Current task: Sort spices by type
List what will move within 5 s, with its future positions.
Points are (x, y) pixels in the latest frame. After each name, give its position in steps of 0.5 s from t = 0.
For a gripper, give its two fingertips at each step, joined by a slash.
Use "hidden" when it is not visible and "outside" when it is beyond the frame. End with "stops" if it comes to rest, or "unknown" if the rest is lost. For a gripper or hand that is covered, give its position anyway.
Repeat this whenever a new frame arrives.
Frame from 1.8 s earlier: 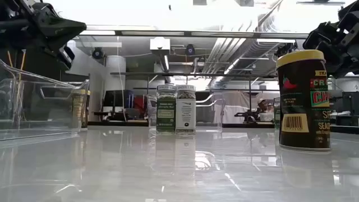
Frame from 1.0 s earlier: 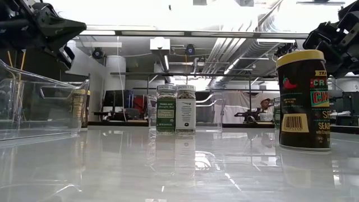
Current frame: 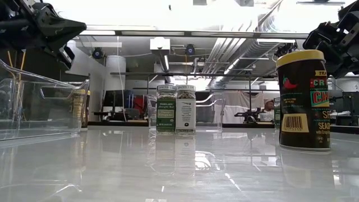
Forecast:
robot's right gripper: (288, 73)/(288, 73) (288, 73)/(288, 73) (288, 73)/(288, 73) (271, 56)/(271, 56) (266, 55)/(269, 56) (269, 88)/(287, 86) (269, 105)/(289, 101) (273, 114)/(290, 111) (271, 100)/(282, 97) (298, 61)/(308, 66) outside

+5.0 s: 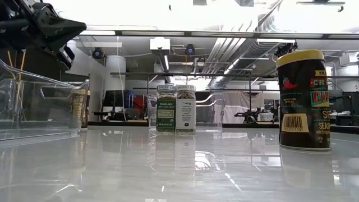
green-label oregano jar: (166, 109) (166, 109) (166, 109) (166, 109) (166, 109) (166, 109) (166, 109) (166, 109) (166, 109) (167, 109) (177, 96)
robot's right gripper: outside outside outside outside outside (352, 20)/(337, 39) (185, 22)/(189, 36) (158, 56)/(159, 60) (165, 86)/(165, 86) (164, 92)/(165, 93) (166, 107)/(166, 106)

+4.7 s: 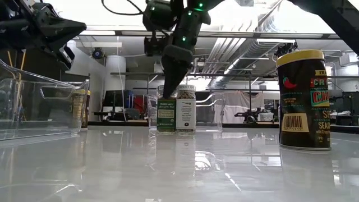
green-label oregano jar: (167, 109) (184, 87) (201, 64) (236, 37) hidden hidden hidden hidden hidden hidden hidden
robot's right gripper: (165, 100)/(166, 100) (165, 107)/(166, 106) (158, 72)/(158, 73) (240, 20)/(233, 28) outside outside outside outside outside outside outside

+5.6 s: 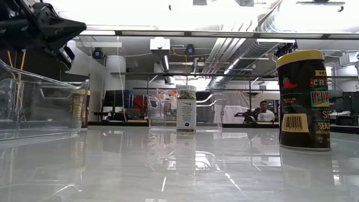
robot's right gripper: outside outside outside outside outside outside outside (260, 18)/(260, 21) (260, 13)/(264, 34) (181, 42)/(202, 55) (168, 82)/(193, 89)

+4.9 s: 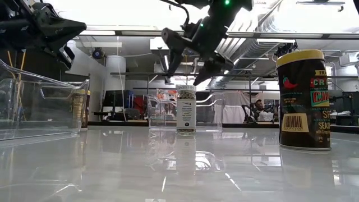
white-label spice jar: (186, 109) (186, 109) (186, 109) (181, 86) (205, 80) (215, 100) (217, 107) (218, 111) stops
clear plastic bin: (186, 111) (186, 111) (186, 111) (186, 111) (186, 111) (188, 111) (192, 111) (195, 111) stops
robot's right gripper: (168, 78)/(192, 86) (169, 93)/(195, 99) (172, 102)/(194, 106) (171, 75)/(186, 78) (194, 63)/(206, 62) (206, 98)/(218, 98) (210, 100)/(221, 102) (209, 101)/(224, 102) (206, 94)/(221, 94) (203, 88)/(210, 87) (211, 94)/(211, 94)

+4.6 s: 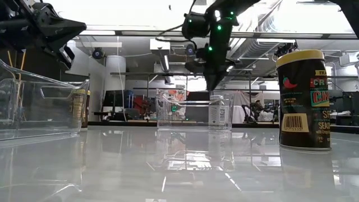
robot's right gripper: (209, 91)/(210, 90) (210, 95)/(211, 95) (212, 97)/(213, 97) (222, 98)/(222, 98) (236, 78)/(236, 78) (269, 80)/(269, 80) (274, 88)/(285, 86) (268, 92)/(286, 90) (271, 91)/(284, 88) (284, 93)/(285, 93) (284, 98)/(284, 98)

